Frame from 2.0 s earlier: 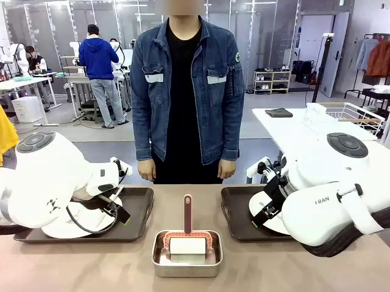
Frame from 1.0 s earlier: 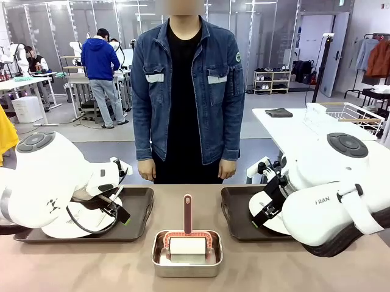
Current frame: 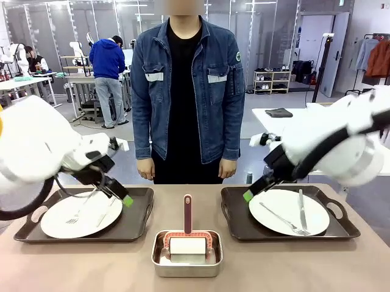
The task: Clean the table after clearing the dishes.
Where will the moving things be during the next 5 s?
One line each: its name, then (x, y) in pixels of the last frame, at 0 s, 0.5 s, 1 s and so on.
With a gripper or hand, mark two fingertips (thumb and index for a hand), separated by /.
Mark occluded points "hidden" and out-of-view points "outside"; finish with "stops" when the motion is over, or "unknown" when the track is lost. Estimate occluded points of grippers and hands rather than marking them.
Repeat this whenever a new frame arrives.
dark brown tray: (286, 214) (286, 214) (286, 214) (286, 214) (286, 214) (286, 214) (286, 214) (286, 214) (285, 212) (268, 187) (247, 160)
white plate: (289, 212) (289, 212) (289, 212) (289, 212) (289, 212) (289, 212) (289, 212) (289, 212) (288, 211) (271, 185) (249, 156)
metal fork: (285, 220) (285, 220) (285, 220) (285, 220) (285, 220) (285, 220) (285, 220) (285, 220) (285, 218) (267, 190) (249, 161)
metal table knife: (303, 210) (303, 210) (303, 210) (303, 210) (303, 210) (303, 210) (303, 210) (303, 210) (302, 209) (282, 181) (254, 153)
hand on the left: (154, 176)/(151, 179) (154, 176)/(151, 180) (154, 176)/(151, 180) (155, 177)/(152, 181) (153, 177)/(150, 181) (159, 178)/(156, 182) (190, 174)/(190, 179) (219, 193)/(216, 206) (227, 197)/(222, 214) (218, 176)/(215, 195) (219, 154)/(220, 174)
hand on the right: (218, 176)/(222, 178) (218, 176)/(222, 178) (218, 176)/(222, 178) (218, 176)/(221, 179) (216, 176)/(220, 179) (222, 174)/(226, 176) (276, 169)/(280, 174) (331, 195)/(340, 205) (339, 202)/(346, 209) (311, 172)/(317, 176) (268, 141)/(274, 143)
robot's left gripper: (128, 203)/(113, 195) (97, 180)/(96, 186) (41, 179)/(43, 191) outside outside stops
robot's right gripper: (263, 190)/(247, 196) (275, 188)/(268, 180) (332, 195)/(331, 178) outside outside stops

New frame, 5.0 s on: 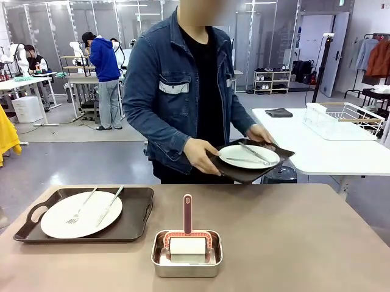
dark brown tray: (247, 160) (256, 141) (274, 129) (284, 128) (290, 128) stops
white plate: (249, 156) (256, 137) (272, 125) (282, 125) (288, 126) stops
metal fork: (249, 161) (257, 140) (274, 127) (284, 126) (289, 127) (291, 128) (291, 127) (291, 126) (291, 125) hidden hidden
metal table knife: (254, 153) (255, 134) (272, 123) (282, 123) (288, 124) (289, 125) hidden hidden hidden hidden hidden
dark grey cloth: (279, 113) (279, 113) (279, 113) (279, 113) (279, 113) (279, 113) (281, 109) (284, 103) (288, 97) hidden hidden
hand on the left: (219, 154)/(220, 174) (249, 139)/(253, 155) (278, 126)/(282, 139) (293, 127)/(295, 137) (302, 127)/(304, 135) (297, 126)/(300, 129) (290, 119)/(293, 119) (287, 106)/(288, 109) (285, 94)/(283, 100) outside outside
hand on the right: (268, 141)/(274, 143) (254, 123)/(260, 125) (260, 113)/(264, 115) outside outside outside outside outside outside outside outside
robot's right gripper: outside outside outside/(387, 147) (308, 138)/(296, 134) (244, 143)/(234, 153) (206, 168)/(201, 182) (191, 180)/(188, 196) (192, 181)/(188, 197) (192, 178)/(190, 192) (185, 184)/(185, 195) (181, 201)/(181, 212)

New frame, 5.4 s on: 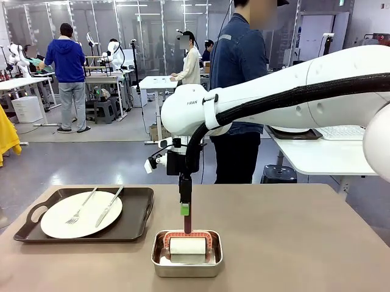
pink lint roller: (188, 234) (188, 234) (188, 234) (192, 231) (202, 223) (212, 215) (213, 214) (225, 204) (231, 207) (234, 214) (240, 221)
hand on the left: outside outside outside outside outside outside outside outside outside (319, 97)/(323, 99) (303, 114)/(305, 118)
robot's right gripper: (184, 204)/(184, 215) (188, 210)/(189, 220) (188, 213)/(188, 220) (188, 218)/(189, 220) (192, 203)/(192, 205) (219, 196)/(216, 198) (222, 199)/(219, 200) (235, 190)/(232, 190) (249, 197)/(245, 195) (246, 207)/(242, 205) (252, 217)/(248, 214)

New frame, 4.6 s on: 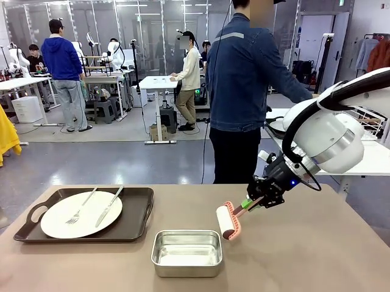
pink lint roller: (235, 215) (242, 222) (266, 223) (295, 223) (318, 217) (333, 197) (342, 183) (342, 184) (333, 183) (285, 171) (236, 159)
white plate: (289, 127) (289, 127) (289, 125) (286, 116) (288, 110) (295, 109) (308, 107) (326, 96) (341, 89) (347, 100) (353, 111)
dark grey cloth: (264, 108) hidden (273, 95) (286, 103) (290, 103) (286, 101) (283, 106) (279, 107) (276, 107) hidden hidden
hand on the left: (319, 97)/(323, 99) (299, 119)/(300, 122) (297, 123)/(295, 129) (290, 111)/(287, 118) (287, 106)/(285, 113) (290, 105)/(290, 111) (301, 101)/(301, 108) (321, 92)/(318, 100) (339, 86)/(334, 94) (352, 90)/(352, 97) (364, 95)/(369, 99)
hand on the right: outside outside outside (282, 104)/(288, 103) (279, 101)/(286, 100) (274, 97)/(283, 95) outside outside outside outside outside
robot's right gripper: (247, 209)/(243, 206) (254, 218)/(250, 214) (280, 219)/(276, 215) (307, 217)/(303, 214) (335, 211)/(328, 209) (348, 182)/(341, 181) (356, 173)/(348, 172) (355, 175)/(348, 174) (355, 175)/(348, 174) (345, 169)/(338, 168) (254, 145)/(250, 148)

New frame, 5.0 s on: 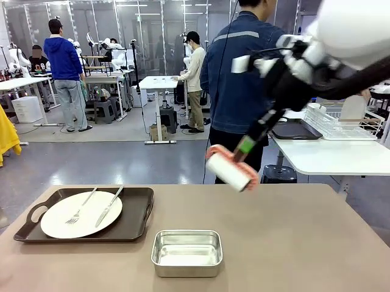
pink lint roller: (236, 159) (190, 199) (185, 205) (186, 211) (185, 219) (185, 228) (181, 234) stops
dark grey cloth: hidden hidden (280, 106) (280, 114) (280, 115) (280, 115) hidden hidden hidden hidden hidden
hand on the left: (364, 95)/(369, 99) (320, 119)/(323, 122) (246, 152)/(253, 155) (245, 153)/(251, 156) (247, 153)/(253, 155) (249, 153)/(255, 155) (238, 155)/(245, 158) (216, 164)/(213, 167) (188, 166)/(186, 170) (160, 169)/(158, 173) (168, 173)/(167, 177)
hand on the right: outside outside outside (275, 113)/(280, 111) outside outside outside (241, 147)/(243, 150) (233, 157)/(235, 161) (225, 168)/(228, 172) (232, 175)/(234, 181)
robot's right gripper: (254, 145)/(250, 148) (193, 185)/(193, 189) (188, 189)/(187, 193) (187, 194)/(187, 199) (178, 210)/(178, 214) (184, 211)/(183, 214) (182, 219)/(181, 222) (184, 212)/(182, 220) (184, 204)/(182, 216) (185, 200)/(183, 214) (185, 200)/(183, 214)

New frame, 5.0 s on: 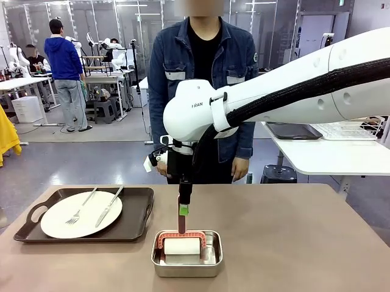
hand on the left: (168, 173)/(167, 177) (167, 176)/(164, 180) (157, 177)/(155, 181) (152, 177)/(149, 181) (152, 179)/(150, 182) (157, 178)/(154, 182) (160, 178)/(158, 182) (156, 177)/(152, 181) (108, 175)/(100, 181) (50, 192)/(41, 199) (43, 198)/(32, 205)
hand on the right: (232, 175)/(234, 181) (238, 177)/(241, 183) (225, 178)/(228, 183) (220, 179)/(223, 183) (217, 181)/(221, 184) (223, 180)/(227, 184) (228, 181)/(231, 185) (226, 180)/(229, 184) (189, 174)/(188, 181) (155, 191)/(158, 204) (148, 187)/(153, 204)
robot's right gripper: (185, 200)/(183, 214) (185, 200)/(183, 214) (192, 191)/(186, 203) (226, 184)/(215, 184) (276, 196)/(271, 185) (344, 203)/(346, 188) outside outside stops

